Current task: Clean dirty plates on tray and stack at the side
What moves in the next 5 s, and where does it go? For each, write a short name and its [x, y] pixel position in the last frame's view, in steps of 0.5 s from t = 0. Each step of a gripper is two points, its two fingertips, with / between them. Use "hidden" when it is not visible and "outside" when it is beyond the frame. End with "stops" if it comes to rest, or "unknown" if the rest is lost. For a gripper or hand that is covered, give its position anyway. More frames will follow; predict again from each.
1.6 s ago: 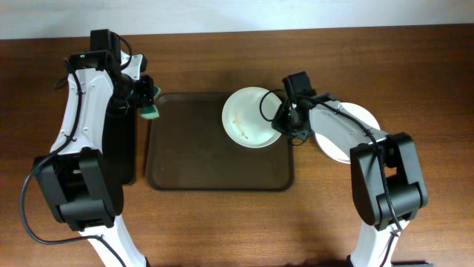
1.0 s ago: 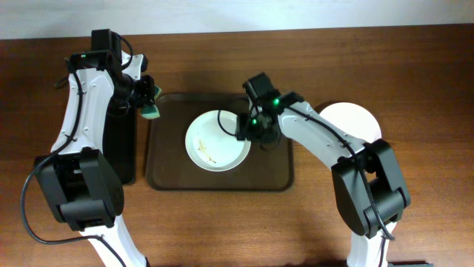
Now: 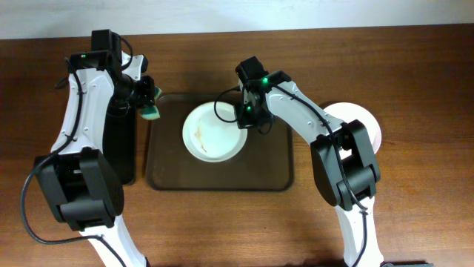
white plate: [215, 132] [213, 127] [211, 125] [209, 127] [207, 129] [207, 128] [206, 128] [206, 130] stops
green sponge: [150, 103] [165, 110] [178, 116] [189, 121] [197, 124] [193, 119] [201, 121] [188, 125] [200, 116] [201, 128] [182, 129]
robot's left gripper: [153, 101]/[153, 101] [153, 101]/[153, 101] [189, 111]/[189, 111] [199, 124]/[199, 124] [200, 116]/[200, 116] [194, 127]/[194, 127] [204, 107]/[204, 107] [198, 139]/[198, 139] [189, 118]/[189, 118] [211, 121]/[211, 121] [182, 131]/[182, 131]
robot's right gripper: [245, 124]/[245, 124] [243, 122]/[244, 122] [239, 131]/[239, 131] [237, 132]/[237, 132] stops

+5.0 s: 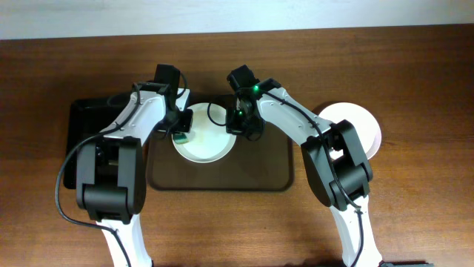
white plate: [204, 133] [205, 130] [206, 128] hidden hidden hidden hidden [338, 99] [340, 110] [343, 126] [344, 130]
green sponge: [182, 129] [192, 131] [197, 130] [179, 114] [161, 98] [154, 92] [155, 92] [156, 92] [151, 93] [141, 95] [120, 126]
robot's left gripper: [182, 131]/[182, 131] [202, 111]/[202, 111] [191, 121]/[191, 121] [183, 121]/[183, 121] [156, 88]/[156, 88] [158, 89]/[158, 89] [159, 89]/[159, 89] [159, 89]/[159, 89] [159, 88]/[159, 88] [153, 93]/[153, 93] [96, 123]/[96, 123]
robot's right gripper: [234, 133]/[234, 133] [234, 132]/[234, 132] [234, 133]/[235, 133] [233, 133]/[233, 133] [270, 110]/[270, 110] [257, 95]/[258, 95] [257, 102]/[257, 102] [332, 99]/[332, 99] [378, 141]/[378, 142] [359, 130]/[383, 143] [322, 100]/[350, 108]

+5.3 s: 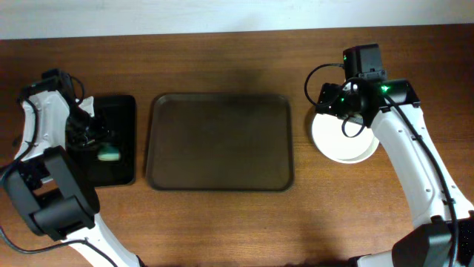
robot's left gripper: [104, 145]/[114, 140] [83, 129]/[115, 115] [64, 109]/[101, 95] [64, 110]/[101, 95] [64, 110]/[101, 95] [64, 110]/[101, 95] [64, 110]/[101, 95] [64, 110]/[101, 95] [54, 113]/[94, 98] [64, 114]/[112, 107] [105, 164]/[148, 162]
robot's right gripper: [321, 103]/[349, 110] [321, 105]/[350, 112] [339, 80]/[380, 87] [348, 85]/[395, 93] [348, 99]/[394, 101] [354, 147]/[397, 148] [342, 154]/[382, 154] [336, 160]/[374, 160] stops

